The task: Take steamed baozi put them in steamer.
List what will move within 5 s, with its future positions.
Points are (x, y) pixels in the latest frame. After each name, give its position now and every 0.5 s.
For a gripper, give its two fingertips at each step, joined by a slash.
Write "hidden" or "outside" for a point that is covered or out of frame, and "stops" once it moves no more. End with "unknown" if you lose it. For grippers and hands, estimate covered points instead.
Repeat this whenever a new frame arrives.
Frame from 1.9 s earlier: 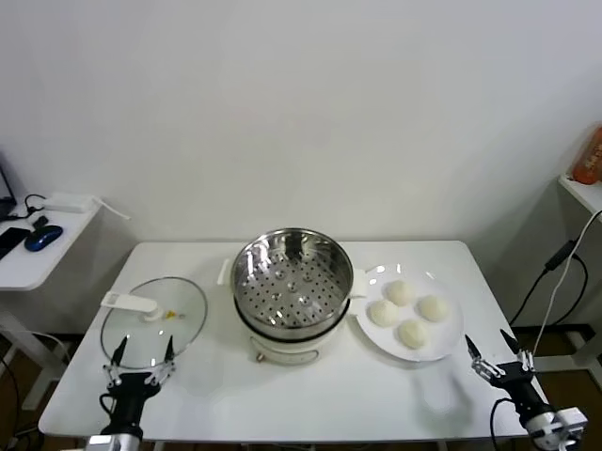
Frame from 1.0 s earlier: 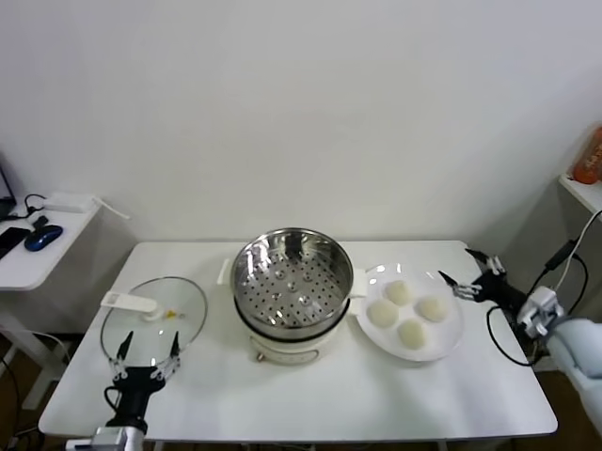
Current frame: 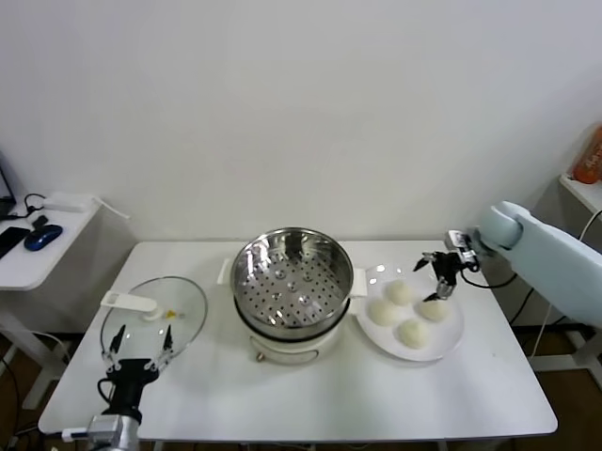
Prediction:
white baozi: (400, 292) (400, 292) (400, 292) (399, 292) (397, 290) (402, 285) (400, 249) (355, 236) (319, 238) (287, 251) (287, 257)
robot's right gripper: (417, 270)/(427, 300) (409, 271)/(420, 298) (398, 278)/(408, 305) (394, 276)/(404, 303) (396, 280)/(403, 301) (400, 268)/(409, 289) (383, 233)/(399, 254) (336, 221)/(360, 239) (284, 238)/(313, 246) (271, 249)/(300, 251) (272, 256)/(301, 258)

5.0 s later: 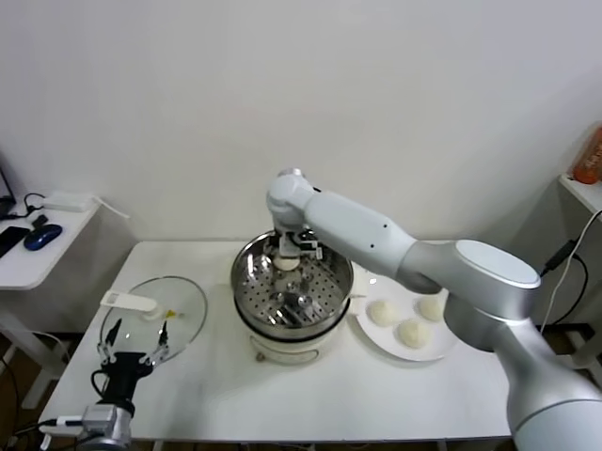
white baozi: (383, 313) (383, 313) (383, 313) (383, 313) (383, 313) (383, 313) (383, 313) (382, 312) (382, 307) (380, 280) (352, 243)
robot's right gripper: (272, 256)/(301, 258) (271, 254)/(304, 255) (303, 234)/(337, 246) (372, 240)/(391, 270) (396, 274)/(406, 305) (388, 291)/(395, 321) (380, 295)/(386, 324) (381, 299)/(386, 324) (381, 296)/(386, 319) (379, 265)/(384, 289) (349, 225)/(352, 251)

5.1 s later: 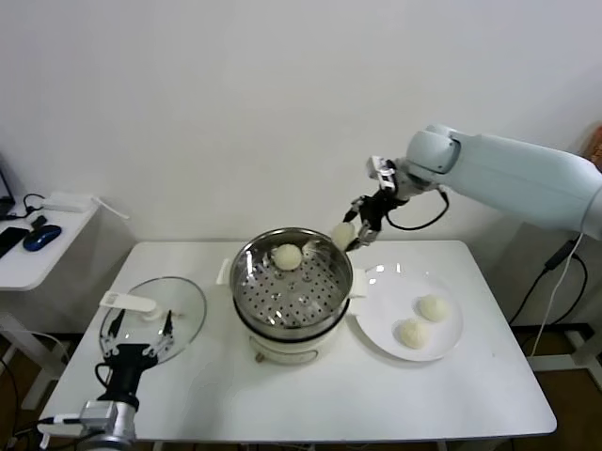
white baozi: (345, 236) (286, 252) (276, 264) (265, 277) (257, 287) stops
robot's right gripper: (338, 224)/(342, 250) (282, 242)/(286, 270) (257, 263)/(262, 290) (254, 270)/(259, 296) (256, 269)/(262, 299) (276, 255)/(284, 285) (359, 247)/(374, 279) (408, 282)/(424, 314) (417, 308)/(433, 340) (413, 314)/(428, 345) (408, 315)/(423, 345)

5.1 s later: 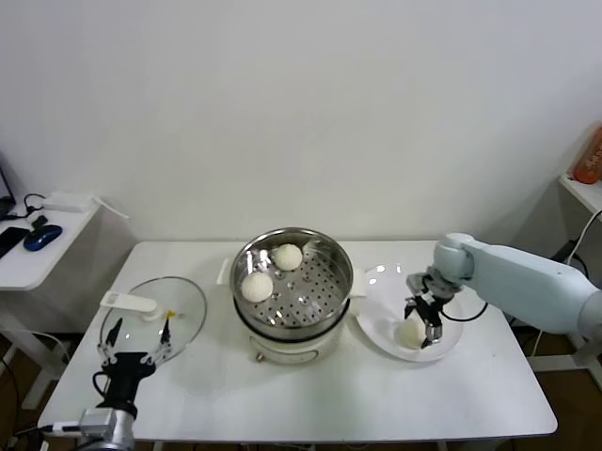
white baozi: (413, 333) (410, 333) (409, 317) (389, 285) (343, 272) (301, 287) (298, 296) (295, 304) (292, 312) stops
robot's right gripper: (408, 316)/(423, 346) (408, 320)/(420, 344) (408, 308)/(422, 331) (380, 267)/(403, 287) (325, 259)/(355, 267) (281, 287)/(312, 286) (273, 305)/(302, 302) (277, 310)/(305, 306) (274, 314)/(309, 309) (276, 300)/(314, 297) (314, 252)/(349, 271)

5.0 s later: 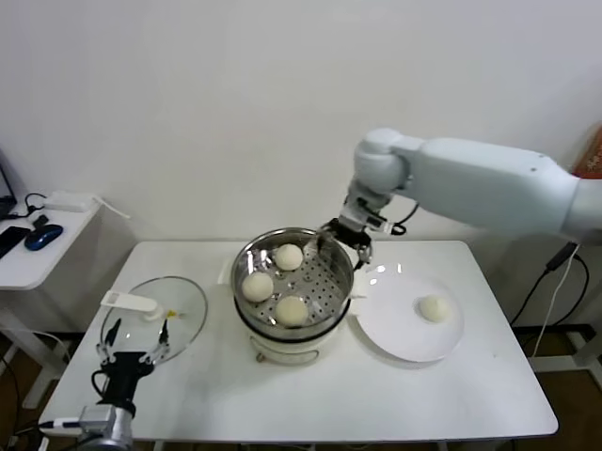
white baozi: (433, 308) (433, 308) (433, 308) (433, 308) (433, 306) (433, 302) (433, 297) (409, 285) (369, 267) (334, 257) (324, 270)
robot's right gripper: (320, 249)/(353, 270) (402, 231)/(416, 263) (440, 266)/(449, 297) (440, 286)/(450, 316) (433, 292)/(444, 321) (431, 295)/(442, 322) (433, 295)/(441, 317) (412, 265)/(417, 287) (374, 240)/(380, 264) (335, 244)/(341, 268) (323, 259)/(329, 283)

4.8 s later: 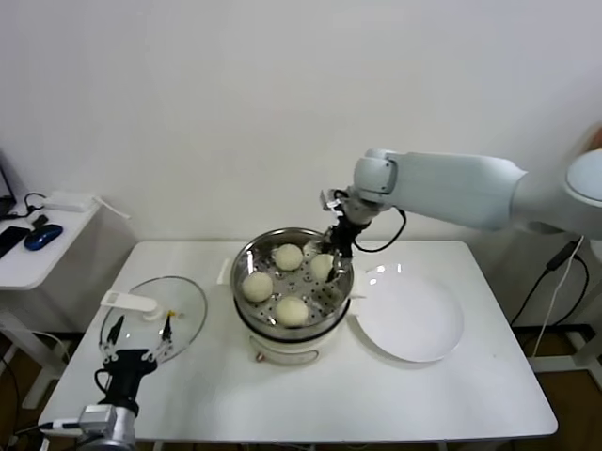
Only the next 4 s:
white baozi: (324, 267) (325, 274) stops
robot's right gripper: (325, 254)/(331, 278) (325, 262)/(330, 285) (326, 265)/(331, 288) (325, 265)/(330, 290) (321, 256)/(328, 285) (327, 236)/(333, 268) (351, 221)/(348, 255) (373, 204)/(354, 236) (402, 224)/(370, 243)

